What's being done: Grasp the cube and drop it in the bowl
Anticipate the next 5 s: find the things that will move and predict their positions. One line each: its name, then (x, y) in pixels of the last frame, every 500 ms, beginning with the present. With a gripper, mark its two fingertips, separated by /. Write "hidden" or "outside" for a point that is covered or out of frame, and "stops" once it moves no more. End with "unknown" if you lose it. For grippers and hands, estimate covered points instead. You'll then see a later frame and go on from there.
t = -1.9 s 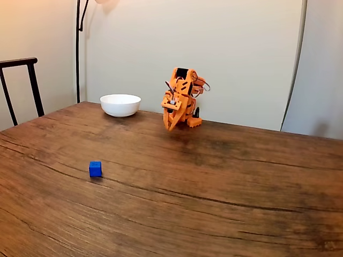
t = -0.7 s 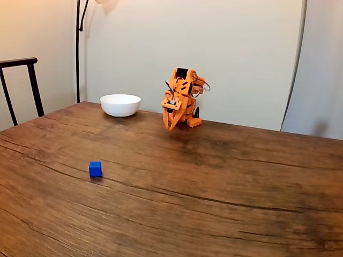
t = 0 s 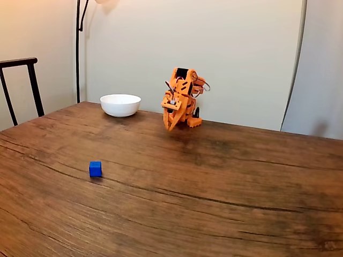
gripper: (167, 127)/(166, 127) (167, 127)/(166, 127) (167, 127)/(167, 127) (161, 109)/(160, 109) (156, 76)/(155, 76) (146, 55)/(146, 55) (124, 49)/(123, 49) (118, 80)/(118, 80) (113, 116)/(87, 110) (96, 135)/(79, 138) (100, 157)/(81, 153)

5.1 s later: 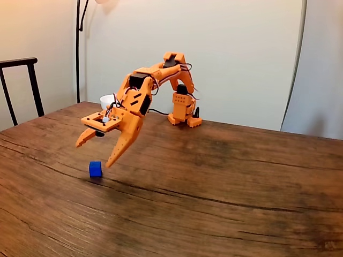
blue cube: (95, 169) (95, 169) (95, 169) (98, 171) (101, 172) (101, 172) (107, 163) (103, 139) (100, 110) (102, 81) (103, 52)
gripper: (100, 157)/(79, 152) (100, 177)/(74, 166) (100, 178)/(74, 166) (99, 180)/(85, 174) (103, 181)/(96, 178) (103, 181)/(97, 178) (106, 172)/(100, 170) (107, 155)/(101, 153) (93, 105)/(90, 105) (87, 63)/(86, 64) (94, 44)/(95, 47)

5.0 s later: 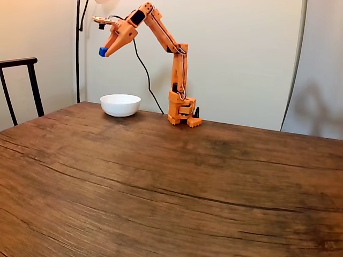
blue cube: (103, 52) (108, 51) (116, 76) hidden hidden hidden hidden hidden hidden hidden hidden
gripper: (94, 44)/(95, 47) (99, 45)/(102, 47) (106, 73)/(110, 74) (108, 90)/(115, 92) (116, 73)/(117, 73) (132, 58)/(132, 59) (154, 67)/(154, 67) (164, 83)/(163, 83) (167, 109)/(167, 109) (171, 128)/(170, 128) (171, 128)/(171, 128)

